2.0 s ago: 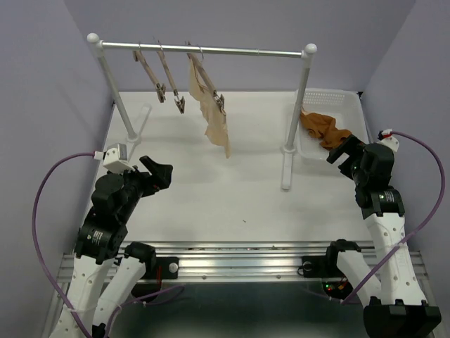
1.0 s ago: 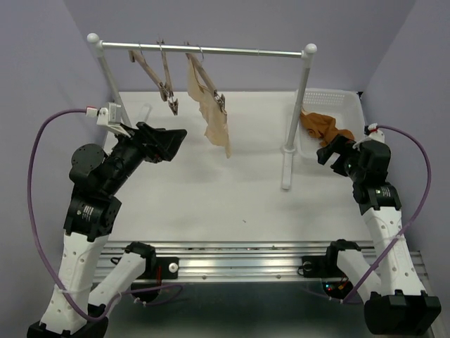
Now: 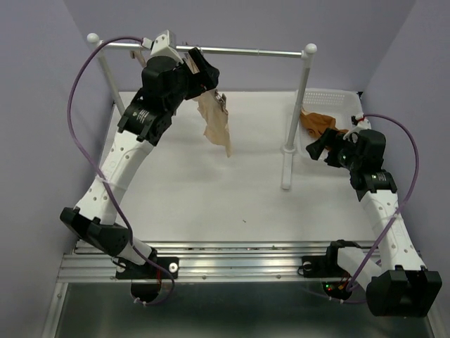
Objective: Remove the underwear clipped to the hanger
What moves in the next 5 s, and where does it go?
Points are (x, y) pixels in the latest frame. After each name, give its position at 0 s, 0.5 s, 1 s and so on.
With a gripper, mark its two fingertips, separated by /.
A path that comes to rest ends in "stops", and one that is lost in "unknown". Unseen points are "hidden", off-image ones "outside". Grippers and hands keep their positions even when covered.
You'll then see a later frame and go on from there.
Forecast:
wooden clip hanger: (206, 78) (205, 78) (203, 78) (202, 75) (202, 71) (200, 73) (198, 87) (197, 109) (207, 172) (212, 188) (216, 194)
beige underwear: (212, 111) (208, 110) (205, 110) (205, 107) (204, 103) (210, 97) (206, 109) (207, 127) (213, 189) (224, 202) (230, 208)
robot's left gripper: (193, 80)/(218, 71) (194, 80)/(218, 71) (198, 81)/(212, 76) (203, 79)/(206, 78) (202, 78)/(206, 78) (199, 78)/(204, 77) (197, 92)/(201, 92) (196, 118)/(200, 118) (206, 179)/(209, 181) (211, 196)/(213, 199) (214, 202)/(215, 205)
robot's right gripper: (307, 146)/(327, 152) (310, 146)/(330, 152) (311, 145)/(332, 152) (312, 145)/(333, 152) (312, 145)/(333, 152) (312, 145)/(333, 152) (311, 146)/(332, 152) (304, 149)/(324, 152) (272, 173)/(283, 160) (259, 175)/(258, 152) (254, 165)/(250, 145)

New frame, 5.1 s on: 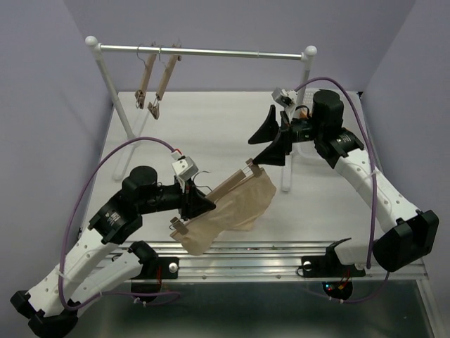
wooden clip hanger: (217, 195) (215, 194) (214, 193) (215, 193) (216, 194) (214, 192) (211, 183) (209, 160) (209, 135) (214, 136) (211, 139)
beige underwear: (231, 209) (228, 208) (227, 208) (226, 208) (218, 218) (197, 238) (197, 235) (205, 222) (216, 202) (219, 208) (220, 210)
robot's left gripper: (214, 202)/(215, 205) (213, 200)/(215, 203) (214, 200)/(215, 203) (214, 200)/(215, 203) (214, 202)/(215, 204) (213, 200)/(215, 202) (213, 190)/(215, 192) (210, 166)/(213, 167) (215, 144)/(217, 144) (219, 146)/(221, 146) (215, 147)/(217, 148)
robot's right gripper: (253, 161)/(248, 143) (251, 167)/(246, 150) (250, 170)/(245, 153) (249, 172)/(245, 158) (248, 166)/(247, 163) (246, 163)/(246, 159) (244, 157)/(249, 140) (256, 163)/(267, 146) (238, 194)/(237, 177) (222, 204)/(218, 185) (218, 200)/(213, 186)

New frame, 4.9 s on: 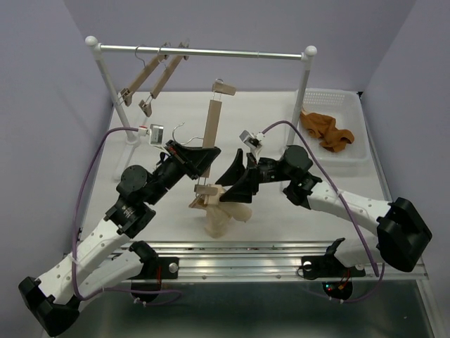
wooden clip hanger: (211, 139) (210, 139) (208, 142) (210, 155) (215, 169) (230, 190) (251, 192) (251, 191) (252, 191) (248, 194) (245, 198)
beige underwear: (220, 210) (221, 212) (227, 211) (232, 217) (233, 217) (235, 206) (243, 201) (248, 209) (250, 211) (249, 215) (247, 217)
robot's left gripper: (217, 147)/(219, 148) (216, 145)/(218, 146) (216, 148)/(217, 148) (216, 159)/(222, 158) (215, 168)/(224, 165) (209, 173)/(222, 165) (203, 176)/(214, 165) (214, 187)/(223, 173) (214, 190)/(220, 174) (219, 193)/(225, 175) (219, 195)/(225, 176)
robot's right gripper: (218, 197)/(214, 184) (213, 198)/(213, 197) (219, 196)/(219, 196) (224, 201)/(224, 201) (224, 201)/(224, 201) (225, 189)/(225, 189) (232, 183)/(232, 183) (240, 192)/(240, 192) (239, 194)/(239, 194) (236, 196)/(236, 196) (231, 202)/(231, 202)

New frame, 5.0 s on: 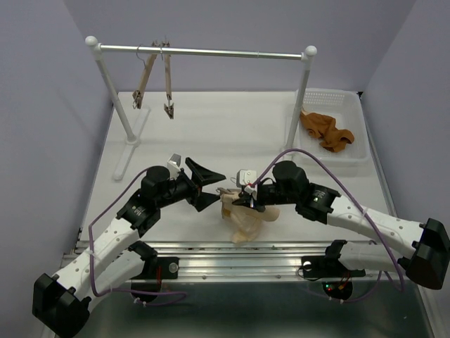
wooden clip hanger: (245, 198) (242, 196) (240, 194) (237, 190) (233, 162) (227, 157) (224, 164) (219, 168) (213, 164) (214, 162) (216, 159)
beige underwear: (247, 218) (246, 219) (245, 220) (245, 219) (242, 215) (245, 215) (259, 195) (279, 157) (305, 136) (346, 121) (324, 137)
robot's left gripper: (219, 196)/(224, 177) (219, 196)/(223, 180) (220, 195)/(223, 188) (218, 195)/(222, 189) (214, 179)/(217, 176) (204, 172)/(208, 171) (198, 166)/(203, 165) (192, 167)/(197, 162) (186, 165)/(189, 159) stops
robot's right gripper: (231, 203)/(231, 203) (229, 208)/(229, 208) (227, 212)/(227, 212) (227, 212)/(227, 212) (228, 198)/(228, 198) (235, 193)/(235, 193) (253, 173)/(254, 173) (276, 139)/(277, 139) (338, 99)/(338, 99) (350, 81)/(362, 82) (312, 120)/(335, 120)

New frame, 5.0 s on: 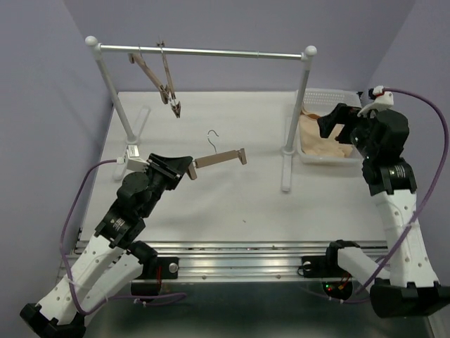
wooden clip hanger: (216, 159) (221, 159) (224, 158) (224, 157) (222, 149) (219, 125) (226, 97) (228, 81) (229, 77) (232, 76) (227, 79)
robot's left gripper: (187, 162)/(190, 157) (192, 159)/(196, 155) (194, 157)/(198, 153) (194, 156)/(198, 152) (193, 157)/(203, 150) (189, 165)/(202, 158) (168, 172)/(181, 164) (164, 174)/(177, 164) (163, 174)/(176, 164) (162, 175)/(175, 165) (160, 176)/(173, 166)
robot's right gripper: (316, 118)/(341, 120) (224, 158)/(243, 146) (213, 145)/(226, 137) (217, 143)/(219, 142) (217, 133)/(217, 133) (220, 106)/(220, 106) (228, 73)/(228, 73) (224, 59)/(224, 59) (227, 59)/(227, 59) (232, 55)/(232, 55) (222, 63)/(222, 63)

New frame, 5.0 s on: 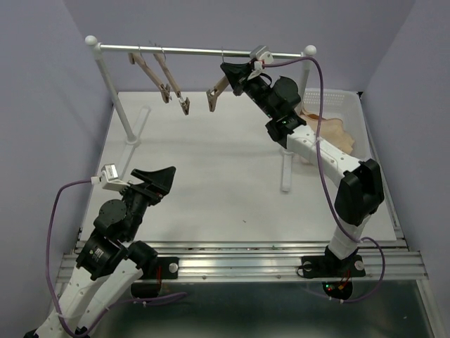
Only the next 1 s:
wooden clip hanger: (227, 79) (214, 80) (217, 77)
robot's right gripper: (222, 63)/(222, 63) (211, 70)/(217, 64) (229, 83)/(251, 69)

